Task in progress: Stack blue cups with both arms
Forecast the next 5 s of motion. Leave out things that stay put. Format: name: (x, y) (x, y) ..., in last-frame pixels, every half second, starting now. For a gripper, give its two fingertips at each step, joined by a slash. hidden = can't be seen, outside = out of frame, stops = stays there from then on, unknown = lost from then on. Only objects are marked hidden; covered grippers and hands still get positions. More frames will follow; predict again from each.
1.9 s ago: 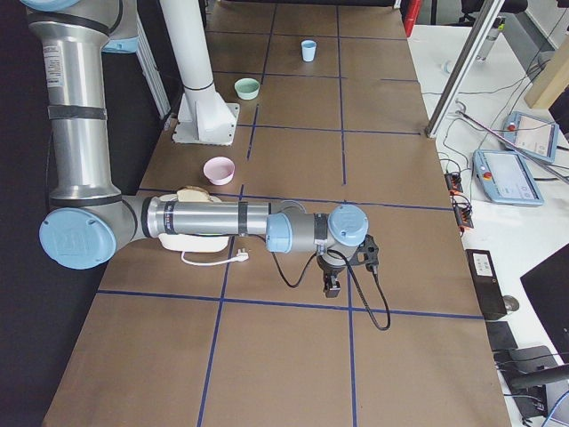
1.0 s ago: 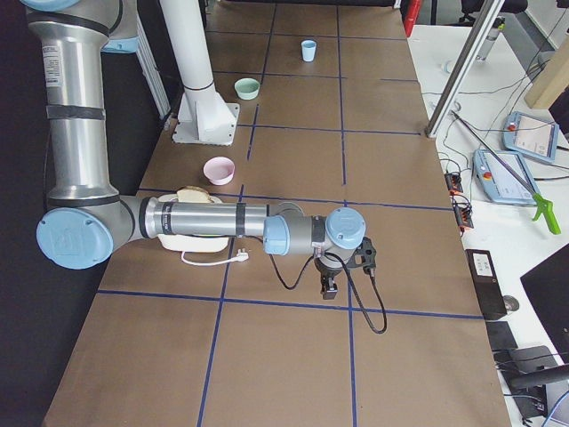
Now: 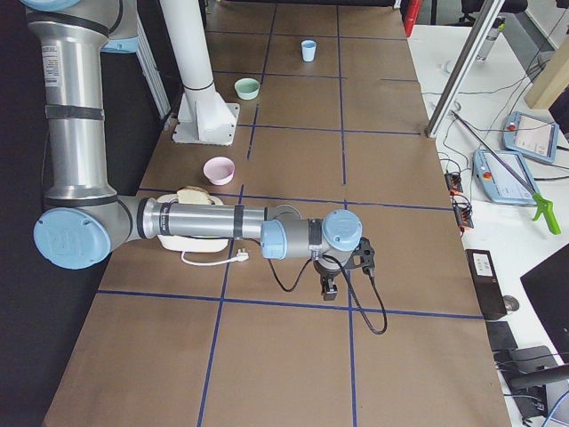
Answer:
light blue cup: (309, 51) (309, 51) (309, 51) (309, 51) (309, 51) (309, 51) (309, 51) (308, 52) (305, 77) (302, 102) (301, 117)
robot's left gripper: outside outside outside/(315, 0) (317, 10)/(315, 17) (311, 30)/(311, 37) (307, 38)/(307, 45) (306, 44)/(306, 49) (307, 48)/(307, 48) (306, 64)/(306, 64) (297, 98)/(297, 99) (297, 114)/(297, 115)

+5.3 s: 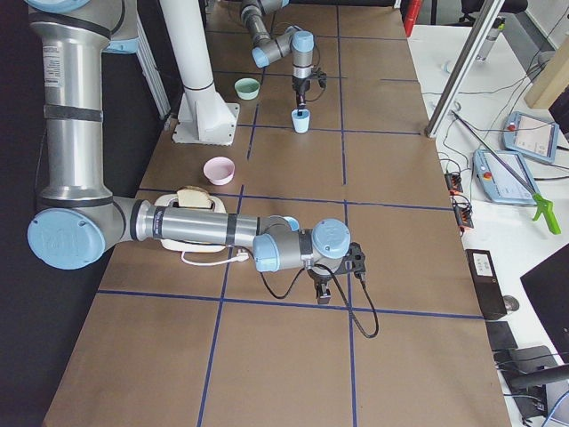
light blue cup: (288, 231) (288, 231) (288, 231) (288, 231) (288, 231) (288, 231) (296, 218) (314, 189) (315, 160) (312, 131) (308, 102)
robot's left gripper: (298, 117)/(298, 117) (298, 115)/(298, 117) (297, 98)/(299, 106) (296, 93)/(298, 102) (296, 93)/(298, 102) (296, 94)/(298, 102) (296, 93)/(298, 102) (294, 85)/(295, 93) (293, 82)/(293, 90) stops
robot's right gripper: (315, 267)/(320, 296) (315, 264)/(320, 293) (311, 232)/(314, 259) (298, 218)/(299, 243) (292, 220)/(293, 244) (289, 230)/(290, 247) (289, 236)/(289, 237) (307, 205)/(307, 206) (323, 145)/(323, 146) (311, 113)/(311, 113) (304, 107)/(303, 107)

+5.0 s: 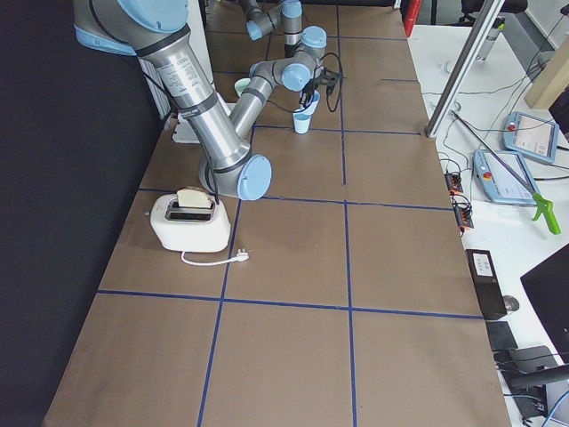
light blue cup: (309, 102) (306, 104) (303, 107) hidden hidden hidden hidden (302, 118) stops
robot's left gripper: (293, 81)/(292, 88) (293, 81)/(292, 88) (293, 81)/(292, 88) (293, 81)/(292, 88) (298, 74)/(295, 82) (313, 39)/(307, 46) (322, 0)/(315, 7) outside outside stops
robot's right gripper: (304, 107)/(303, 107) (302, 110)/(301, 111) (299, 111)/(299, 112) (300, 110)/(299, 114) (309, 109)/(304, 124) (318, 143)/(317, 162) (320, 194)/(324, 218) (311, 248)/(316, 277) (303, 262)/(309, 293) (299, 263)/(304, 295) (300, 266)/(305, 297)

